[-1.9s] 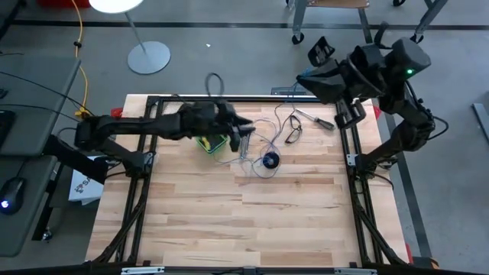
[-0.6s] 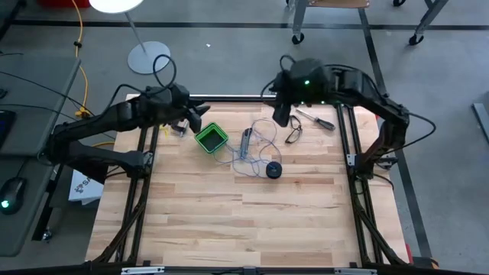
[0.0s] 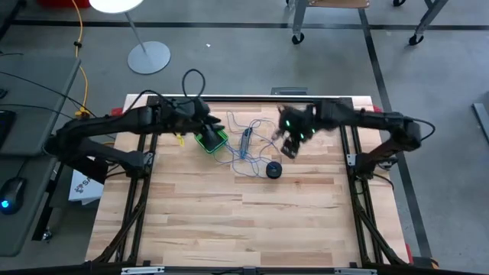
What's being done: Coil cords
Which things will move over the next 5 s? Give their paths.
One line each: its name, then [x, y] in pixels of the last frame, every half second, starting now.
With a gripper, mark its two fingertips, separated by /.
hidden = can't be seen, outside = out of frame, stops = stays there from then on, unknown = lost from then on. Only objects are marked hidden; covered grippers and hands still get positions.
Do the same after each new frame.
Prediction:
black spool: [274, 170] [274, 170] [274, 170] [273, 170] [264, 156] [252, 137] [247, 129] [244, 129] [243, 129] [243, 129] [231, 103]
robot's left gripper: [220, 122]/[224, 128] [242, 143]/[245, 149] [252, 155]/[255, 160] [253, 156]/[257, 160] [251, 140]/[254, 144] [238, 130]/[238, 136] [236, 124]/[237, 136] [235, 127]/[237, 141] [237, 129]/[238, 139] [237, 133]/[237, 133] [230, 129]/[230, 129]
robot's right gripper: [287, 148]/[292, 140] [281, 166]/[287, 167] [279, 165]/[284, 167] [274, 167]/[279, 169] [270, 159]/[270, 159] [257, 136]/[257, 136] [251, 136]/[251, 136] [250, 132]/[250, 132] [249, 132]/[249, 132] [249, 132]/[249, 132] [258, 113]/[261, 103]

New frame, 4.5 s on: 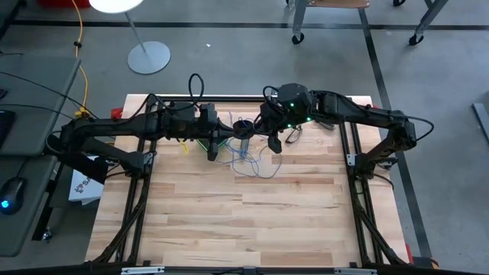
black spool: [243, 129] [231, 103] [218, 77] [215, 65] [224, 73] [222, 70] [217, 76] [229, 104] [247, 103] [254, 79] [248, 59]
thin blue cord: [248, 152] [245, 149] [243, 146] [242, 144] [243, 144] [243, 144] [244, 144] [246, 148] [247, 147] [247, 145] [246, 142]
robot's left gripper: [237, 133]/[237, 133] [230, 129]/[230, 129] [207, 82]/[207, 82] [205, 70]/[205, 70] [213, 78]/[213, 78] [212, 75]/[212, 75] [206, 77]/[206, 77] [219, 110]/[219, 110] [236, 100]/[236, 100] [246, 79]/[246, 79] [235, 59]/[235, 59]
robot's right gripper: [249, 132]/[249, 132] [258, 113]/[261, 103] [237, 104]/[238, 93] [220, 99]/[222, 88] [217, 98]/[219, 87] [219, 99]/[219, 98] [240, 103]/[240, 103] [245, 92]/[245, 92] [244, 94]/[244, 94] [245, 89]/[245, 88] [243, 94]/[245, 86]

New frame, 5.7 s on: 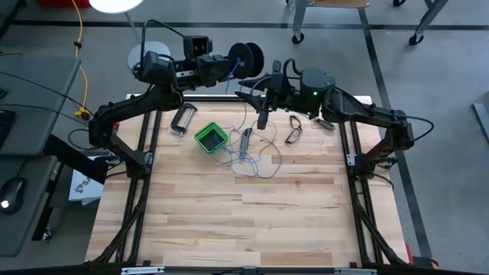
black spool: [246, 60] [249, 49] [251, 55] [256, 78] [261, 100] [258, 73] [249, 55] [247, 52] stops
robot's left gripper: [233, 63]/[233, 63] [233, 54]/[233, 54] [234, 58]/[234, 58] [232, 89]/[232, 89] [250, 108]/[250, 108] [250, 78]/[250, 78] [234, 54]/[234, 54] [234, 57]/[234, 57] [234, 56]/[234, 56] [234, 55]/[234, 55] [242, 42]/[242, 42]
robot's right gripper: [236, 91]/[239, 83] [237, 99]/[237, 99] [252, 102]/[252, 102] [263, 82]/[263, 82] [259, 81]/[259, 81] [257, 81]/[260, 72] [249, 87]/[252, 77] [242, 86]/[246, 77] [243, 81]/[247, 73] [244, 80]/[244, 80] [251, 90]/[251, 90]

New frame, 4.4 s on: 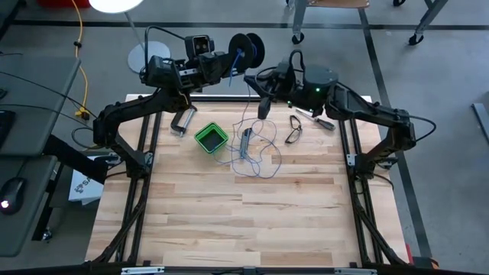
black spool: [247, 51] [244, 51] [241, 51] [238, 51] [242, 89] [247, 91] [244, 73] [241, 62] [241, 61] [227, 54] [220, 46]
thin blue cord: [249, 140] [252, 139] [256, 137] [259, 136] [257, 143] [249, 146] [246, 144] [245, 142] stops
robot's left gripper: [234, 56]/[234, 56] [237, 43]/[237, 43] [235, 39]/[235, 39] [228, 54]/[228, 54] [232, 87]/[232, 87] [241, 94]/[241, 94] [231, 66]/[231, 66] [230, 63]/[230, 63] [230, 63]/[230, 63] [216, 50]/[216, 50] [214, 57]/[214, 57]
robot's right gripper: [245, 78]/[245, 78] [250, 87]/[250, 87] [267, 91]/[267, 91] [286, 81]/[286, 81] [291, 73]/[291, 73] [291, 70]/[291, 70] [252, 94]/[256, 86] [228, 93]/[232, 83] [228, 89]/[230, 85] [251, 96]/[251, 96] [262, 82]/[263, 82]

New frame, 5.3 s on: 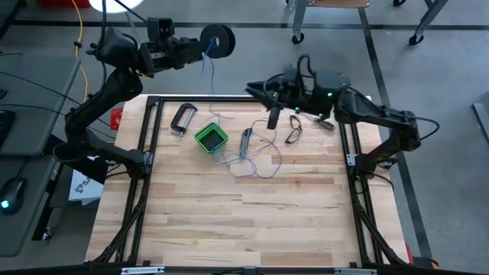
black spool: [218, 41] [222, 48] [231, 57] [231, 58] [228, 51] [227, 67] [249, 107] [263, 96] [257, 67] [245, 49] [231, 47]
thin blue cord: [242, 139] [242, 139] [244, 141] [245, 141] [245, 140] [255, 136] [256, 141] [255, 145] [255, 141] [253, 138] [246, 137]
robot's left gripper: [207, 45]/[207, 45] [211, 51]/[211, 51] [219, 60]/[219, 60] [220, 61]/[220, 61] [216, 53]/[216, 53] [219, 66]/[219, 66] [240, 106]/[240, 106] [255, 96]/[255, 96] [241, 61]/[241, 61] [235, 49]/[235, 49] [219, 49]/[219, 50]
robot's right gripper: [245, 88]/[247, 85] [223, 103]/[227, 93] [215, 103]/[219, 93] [215, 104]/[218, 96] [228, 100]/[228, 100] [271, 81]/[271, 81] [271, 69]/[271, 69] [251, 77]/[251, 77] [247, 87]/[247, 87] [250, 87]/[250, 87] [250, 90]/[252, 84]

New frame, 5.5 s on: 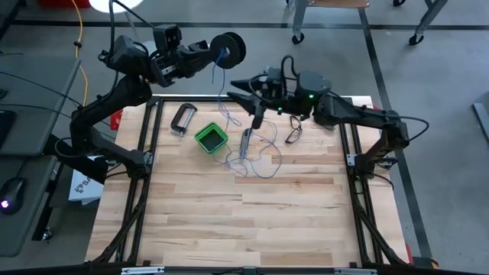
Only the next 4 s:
black spool: [228, 50] [231, 53] [236, 56] [231, 56] [226, 69] [254, 96] [263, 97] [258, 82] [254, 66]
thin blue cord: [242, 137] [244, 139] [244, 140] [246, 139] [251, 139] [254, 144] [255, 143] [254, 139] [253, 135]
robot's left gripper: [216, 53]/[216, 53] [216, 52]/[216, 52] [224, 57]/[224, 57] [217, 52]/[217, 52] [215, 74]/[215, 74] [244, 107]/[244, 107] [259, 96]/[259, 96] [247, 69]/[247, 69] [240, 61]/[239, 61]
robot's right gripper: [227, 93]/[230, 84] [220, 102]/[221, 93] [217, 103]/[218, 94] [224, 98]/[224, 97] [250, 93]/[250, 93] [251, 87]/[251, 87] [251, 88]/[251, 86] [250, 89]/[253, 79] [252, 83]/[256, 76]

